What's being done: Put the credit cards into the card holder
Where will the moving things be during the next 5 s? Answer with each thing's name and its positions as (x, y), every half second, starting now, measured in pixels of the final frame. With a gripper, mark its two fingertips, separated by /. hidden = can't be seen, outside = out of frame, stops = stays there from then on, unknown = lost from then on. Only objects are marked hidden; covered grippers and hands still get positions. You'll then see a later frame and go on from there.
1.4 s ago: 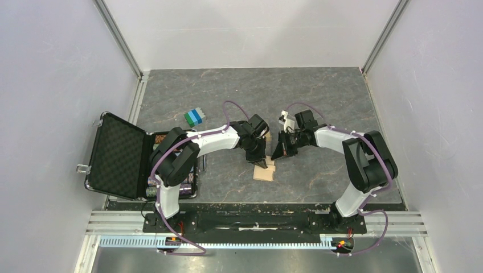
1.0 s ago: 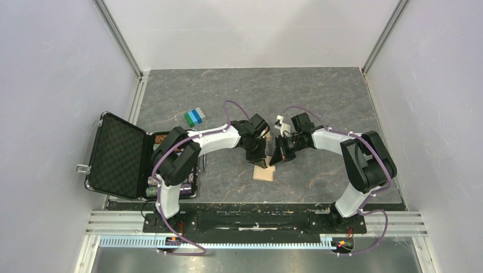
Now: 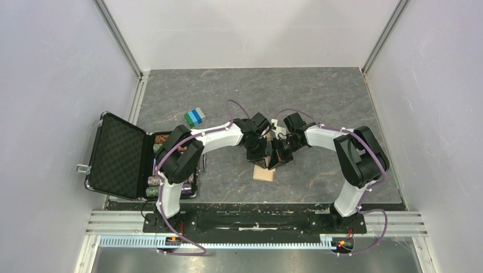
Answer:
robot's left gripper: (265, 167)/(265, 167) (257, 156)/(269, 155) (231, 141)/(245, 132) (207, 137)/(217, 124) (200, 124)/(213, 114) (183, 116)/(199, 107) (172, 126)/(189, 118) (171, 130)/(189, 123) (170, 132)/(188, 125) (171, 138)/(190, 133) (174, 136)/(193, 134)
robot's right gripper: (269, 168)/(269, 168) (267, 153)/(272, 152) (273, 134)/(286, 135) (280, 132)/(293, 136) (290, 127)/(308, 128) (301, 122)/(321, 121) (302, 124)/(323, 123) (304, 134)/(324, 134) (304, 134)/(325, 133) (313, 148)/(335, 148) (318, 143)/(340, 144)

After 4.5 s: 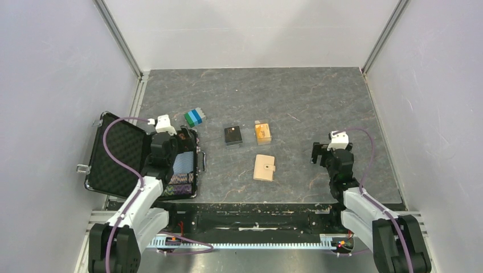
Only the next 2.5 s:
robot's left gripper: (172, 139)/(191, 134) (174, 136)/(194, 134) (182, 136)/(200, 136) (189, 124)/(206, 126) (181, 128)/(200, 129) (177, 129)/(195, 131)
robot's right gripper: (314, 149)/(336, 149) (318, 143)/(340, 143) (317, 143)/(339, 142) (320, 135)/(343, 135) stops

